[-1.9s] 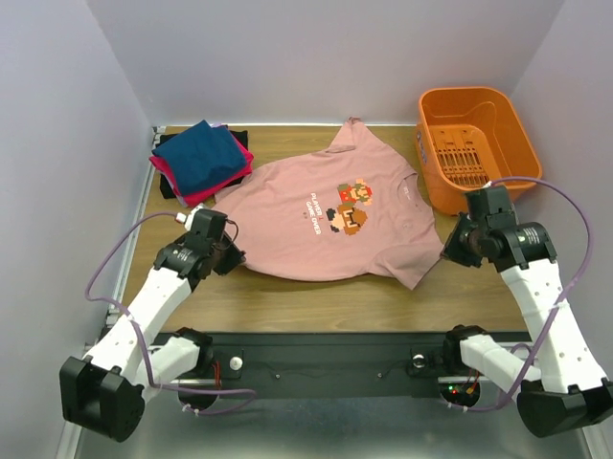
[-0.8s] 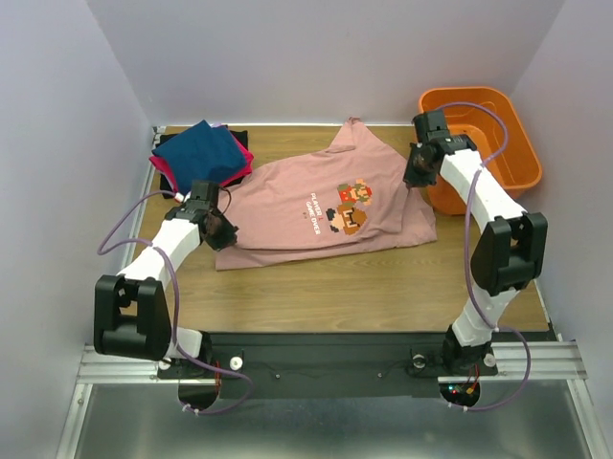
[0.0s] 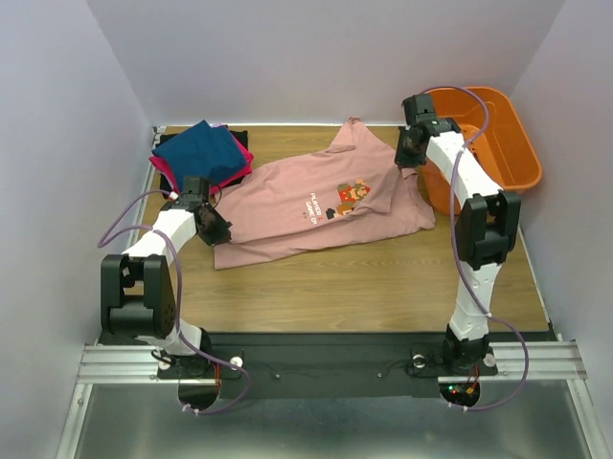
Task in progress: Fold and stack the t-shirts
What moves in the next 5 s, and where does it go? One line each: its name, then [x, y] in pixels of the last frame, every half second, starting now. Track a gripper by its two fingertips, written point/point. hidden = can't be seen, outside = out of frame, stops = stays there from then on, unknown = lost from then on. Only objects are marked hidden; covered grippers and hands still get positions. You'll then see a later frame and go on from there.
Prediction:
robot's left gripper: [228, 238]/[228, 238] [228, 235]/[228, 235] [206, 200]/[224, 186] [247, 225]/[267, 215] [249, 238]/[269, 229] [249, 238]/[269, 229] [249, 238]/[269, 229] [249, 240]/[269, 231] [248, 242]/[268, 233] [247, 239]/[267, 229] [254, 233]/[274, 225]
robot's right gripper: [404, 166]/[404, 166] [401, 162]/[401, 162] [380, 140]/[406, 145] [376, 205]/[390, 208] [376, 201]/[384, 203] [376, 206]/[386, 208] [381, 204]/[381, 204] [359, 178]/[359, 178] [340, 176]/[348, 177] [341, 175]/[363, 178] [356, 204]/[380, 206]

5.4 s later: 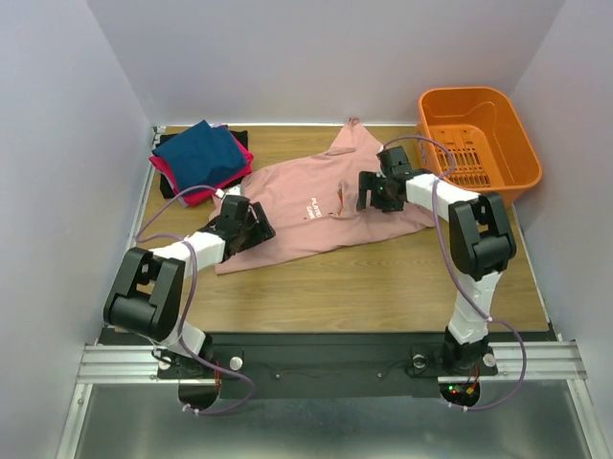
pink printed t-shirt: [328, 203] [335, 230] [337, 245] [337, 245] [339, 251] [340, 262] stops
robot's left gripper: [255, 241]/[274, 233] [246, 270]/[266, 259] [243, 253]/[264, 242] [261, 251]/[284, 245] [263, 270]/[285, 261] [266, 285]/[288, 275] [233, 231]/[258, 218] [221, 212]/[242, 202] [222, 211]/[241, 201] [222, 211]/[237, 204] [227, 213]/[233, 210]
robot's right gripper: [358, 209]/[383, 211] [367, 252]/[393, 256] [372, 258]/[399, 262] [365, 249]/[392, 252] [365, 257]/[391, 259] [362, 273]/[388, 276] [353, 225]/[382, 229] [370, 184]/[396, 191] [369, 182]/[394, 189] [374, 180]/[398, 188] [375, 181]/[400, 190]

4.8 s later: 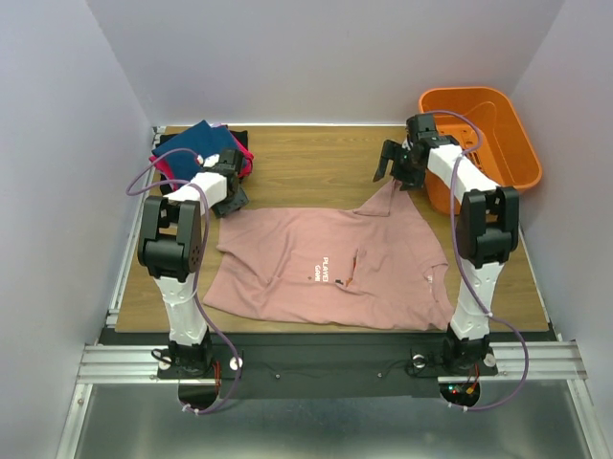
pink printed t-shirt: [337, 265] [337, 265] [337, 265] [337, 265] [337, 265] [337, 265] [337, 265] [337, 265] [336, 270] [335, 276] [334, 280]
robot's left gripper: [223, 215]/[238, 208] [231, 212]/[231, 212] [231, 213]/[231, 213] [232, 212]/[232, 212] [232, 212]/[232, 212] [232, 212]/[232, 212] [232, 212]/[232, 212] [231, 210]/[231, 210] [229, 210]/[229, 210] [224, 230]/[224, 230] [224, 240]/[224, 240]
robot's right gripper: [375, 180]/[400, 189] [375, 182]/[399, 189] [377, 190]/[397, 196] [380, 205]/[394, 209] [380, 206]/[388, 208] [380, 211]/[389, 213] [383, 212]/[383, 212] [383, 210]/[383, 210] [376, 221]/[376, 221] [384, 241]/[384, 241] [405, 256]/[405, 256]

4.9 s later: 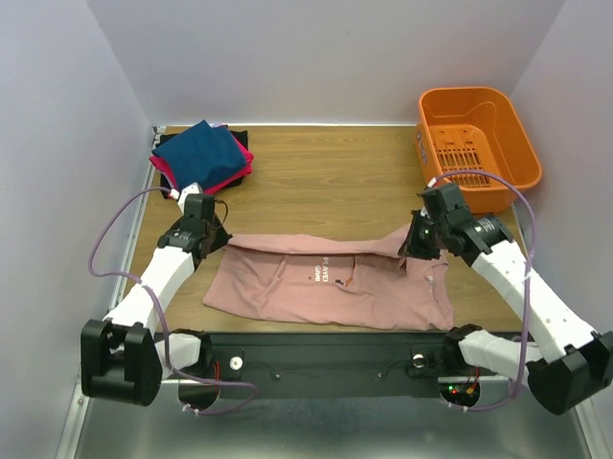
robot's left gripper: [223, 238]/[223, 238] [227, 246]/[227, 246] [219, 241]/[238, 226] [234, 226]/[252, 216] [232, 231]/[249, 221] [228, 240]/[244, 231] [233, 245]/[238, 242] [236, 242]/[236, 242] [235, 242]/[235, 242] [232, 237]/[232, 237] [222, 234]/[222, 234]
robot's right gripper: [401, 251]/[401, 251] [409, 267]/[409, 267] [392, 274]/[419, 277] [394, 234]/[418, 239] [405, 224]/[428, 230] [404, 222]/[424, 228] [404, 228]/[423, 233] [403, 227]/[421, 233] [400, 227]/[421, 234] [396, 240]/[418, 245] [397, 243]/[419, 249]

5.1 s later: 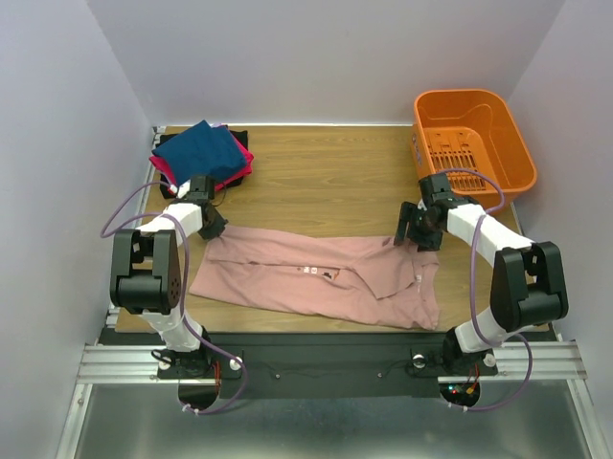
robot's right gripper: [397, 243]/[419, 249] [398, 240]/[415, 246] [400, 252]/[410, 255] [401, 265]/[409, 267] [402, 273]/[402, 273] [405, 271]/[405, 271] [407, 284]/[407, 284] [399, 267]/[419, 274] [404, 237]/[417, 241] [409, 237]/[424, 241] [410, 240]/[421, 243]

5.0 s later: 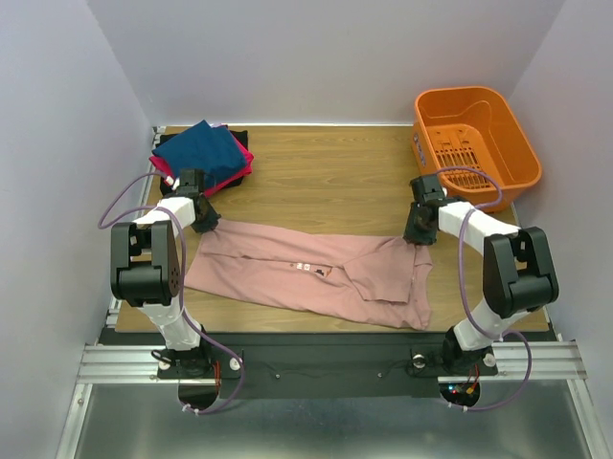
pink printed t-shirt: [312, 273] [311, 271] [311, 271] [310, 271] [311, 265] [311, 257] [311, 250] [314, 241] [314, 241] [313, 236] [326, 226]
robot's left gripper: [212, 228]/[212, 228] [209, 228]/[209, 228] [209, 228]/[209, 228] [190, 228]/[208, 217] [243, 239]/[262, 232] [247, 242]/[265, 235] [247, 256]/[266, 248] [252, 258]/[273, 250] [247, 270]/[270, 266] [257, 272]/[279, 269] [302, 273]/[321, 269]
robot's right gripper: [412, 240]/[420, 242] [421, 243]/[421, 243] [422, 247]/[423, 247] [408, 236]/[431, 240] [380, 258]/[402, 259] [375, 259]/[398, 262] [361, 201]/[382, 203] [345, 170]/[368, 173] [352, 193]/[375, 197] [347, 190]/[369, 194] [333, 162]/[353, 167]

